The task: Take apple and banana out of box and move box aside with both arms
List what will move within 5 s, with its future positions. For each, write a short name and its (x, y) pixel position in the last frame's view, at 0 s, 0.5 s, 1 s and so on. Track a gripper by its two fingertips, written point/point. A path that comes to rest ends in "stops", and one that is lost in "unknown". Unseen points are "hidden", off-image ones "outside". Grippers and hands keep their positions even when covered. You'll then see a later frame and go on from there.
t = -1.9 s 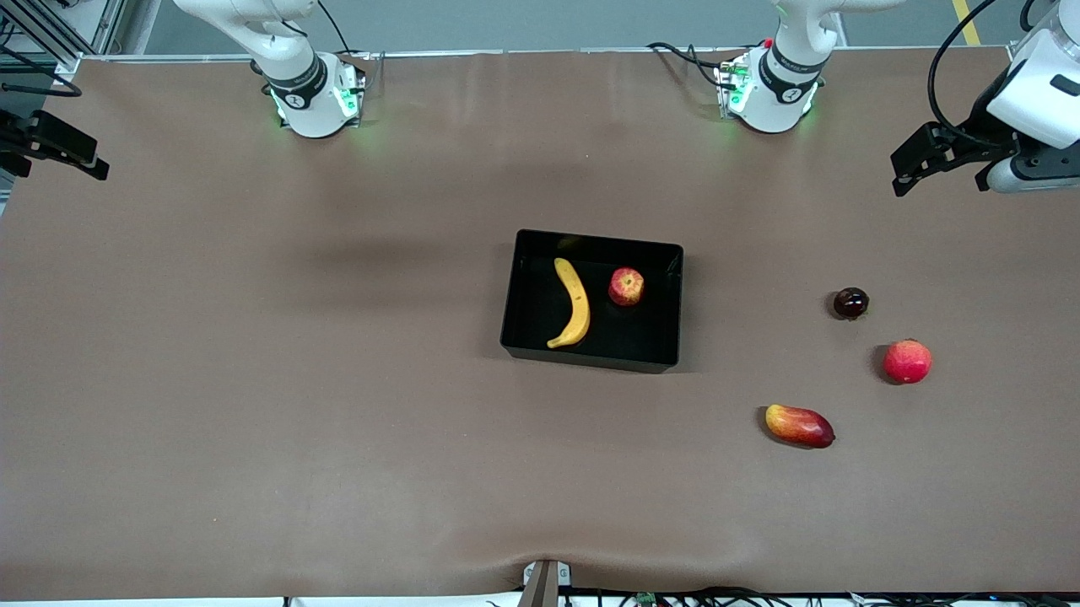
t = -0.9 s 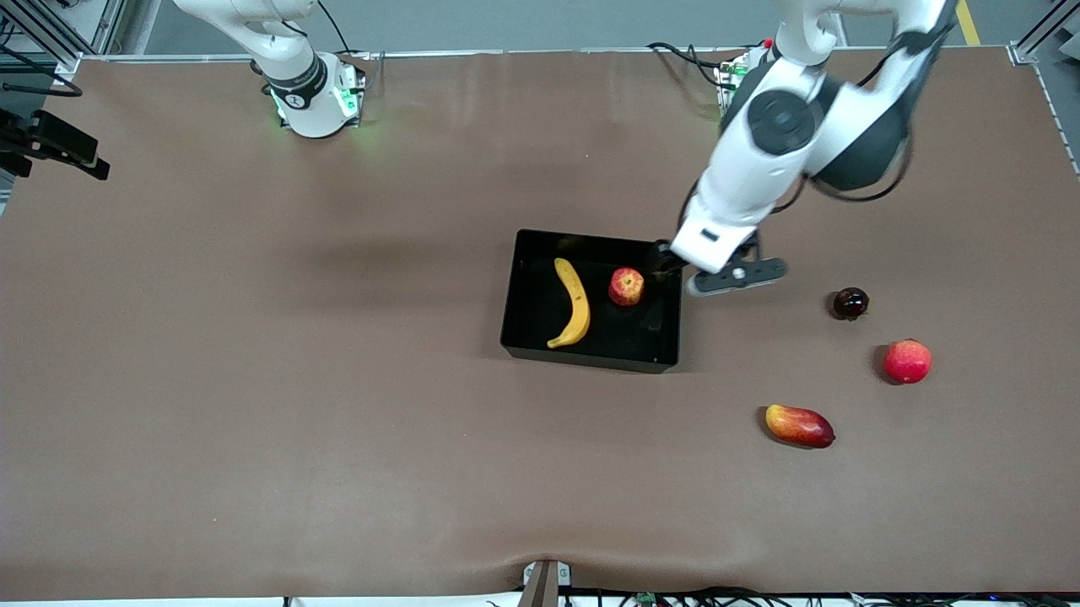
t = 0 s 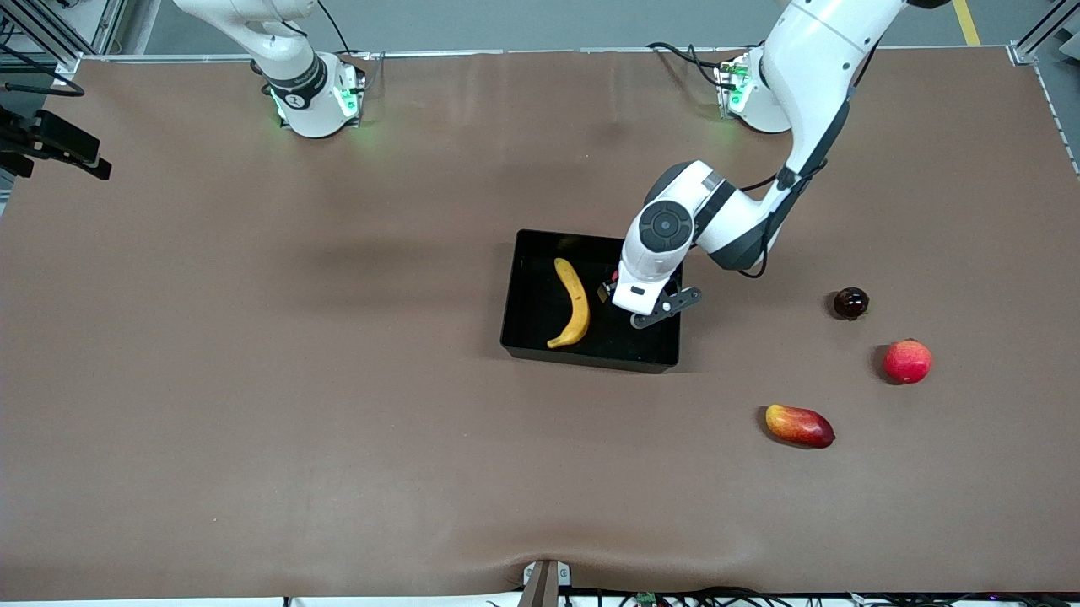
red-yellow apple: (626, 287) hidden hidden hidden hidden (819, 346) stops
robot's left gripper: (612, 296)/(651, 278) (609, 293)/(637, 280) (630, 301)/(662, 285) (754, 332)/(788, 315) (797, 349)/(827, 332) (797, 353)/(825, 338) (793, 362)/(833, 341) (721, 329)/(771, 314) (596, 282)/(646, 279) (553, 288)/(598, 289) (552, 304)/(594, 307)
robot's right gripper: (34, 170)/(106, 173) (34, 170)/(106, 173) (34, 170)/(106, 173) (34, 171)/(106, 173) (22, 173)/(93, 177) (27, 195)/(97, 199) (32, 198)/(102, 201) (36, 198)/(107, 200) (38, 196)/(109, 198) (46, 196)/(118, 197) (47, 194)/(118, 195)

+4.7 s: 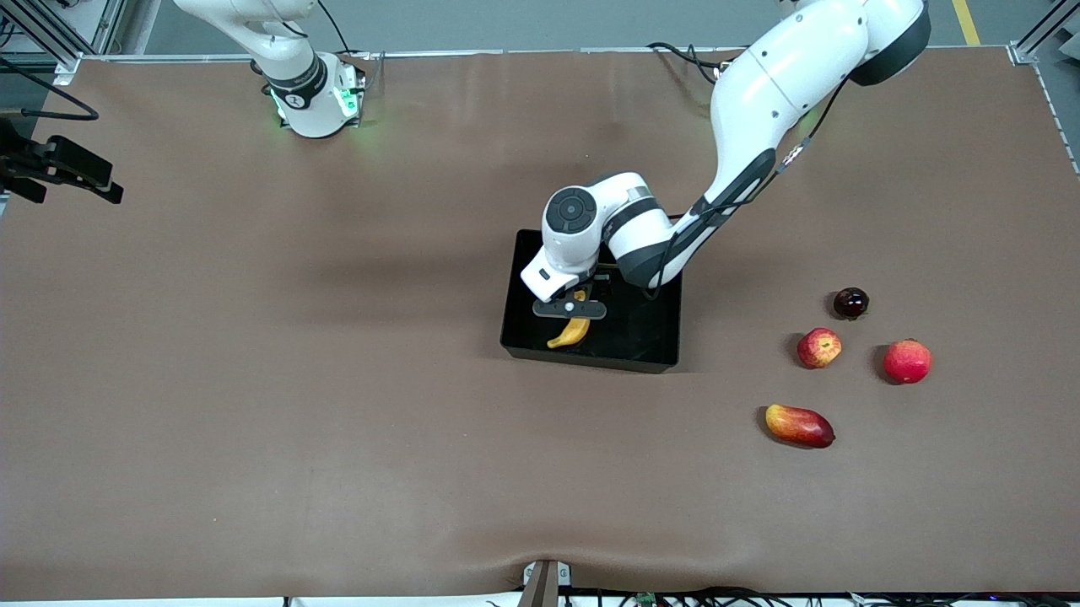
yellow banana: (574, 303) (571, 305) (566, 306) (598, 316) (688, 341) (777, 365) (851, 396) (897, 416) (884, 416) (873, 420) (872, 420)
black box: (594, 300) (594, 300) (594, 300) (594, 300) (594, 300) (594, 300) (594, 300) (594, 300) (594, 300) (591, 300) (576, 313)
robot's left gripper: (549, 293)/(592, 295) (549, 306)/(590, 309) (559, 310)/(573, 311) (568, 314)/(568, 314) (612, 318)/(612, 318) (772, 371)/(772, 371) (892, 407)/(892, 407) (887, 426)/(889, 425) (872, 428)/(903, 424) (867, 438)/(913, 433) (908, 425)/(963, 419)
robot's right gripper: (46, 196)/(117, 197) (47, 194)/(118, 195) (45, 193)/(116, 194) (69, 197)/(139, 195) (110, 208)/(177, 203) (225, 234)/(289, 228) (361, 270)/(413, 271) (453, 264)/(501, 269) (494, 272)/(537, 277) (503, 288)/(513, 289) (495, 297)/(497, 297)

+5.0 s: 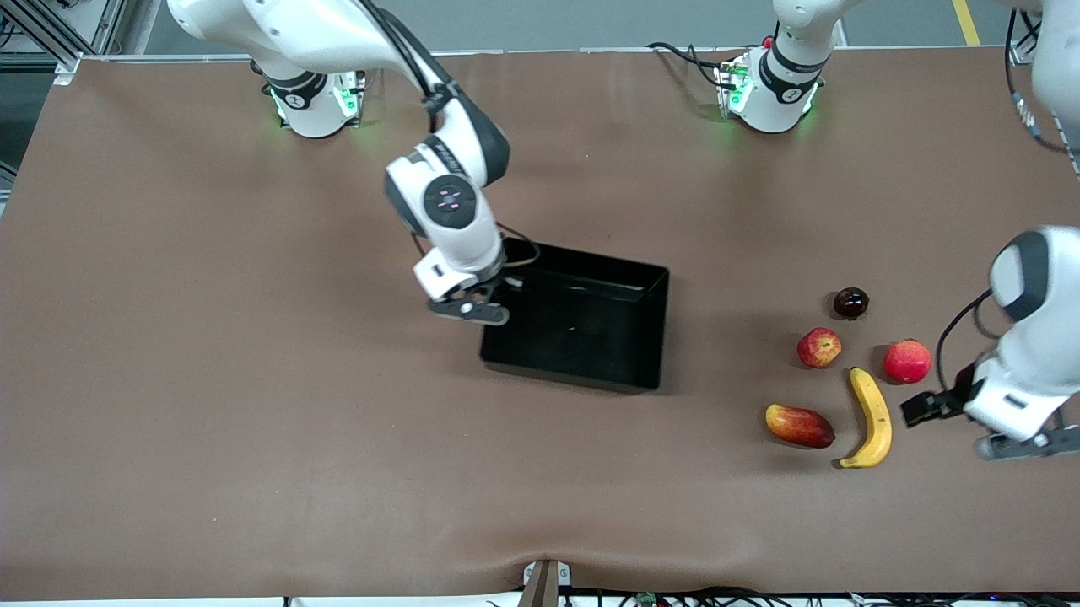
black box: (575, 314) (496, 318) (367, 328) (261, 324) (235, 327) stops
robot's left gripper: (909, 424)/(966, 417) (953, 332)/(1020, 318) (945, 255)/(1019, 244) (957, 212)/(1032, 205) (943, 197)/(1018, 191) (939, 197)/(1013, 192) (931, 203)/(1003, 198) (928, 196)/(1001, 191) (927, 190)/(1001, 186) (920, 189)/(994, 185) (916, 185)/(989, 182)
robot's right gripper: (493, 297)/(495, 297) (408, 298)/(410, 298) (269, 313)/(272, 313) (172, 313)/(175, 313) (154, 315)/(157, 315) (154, 319)/(163, 320) (92, 337)/(136, 333) (78, 350)/(135, 341) (94, 262)/(160, 258) (71, 181)/(141, 177) (76, 181)/(146, 177)

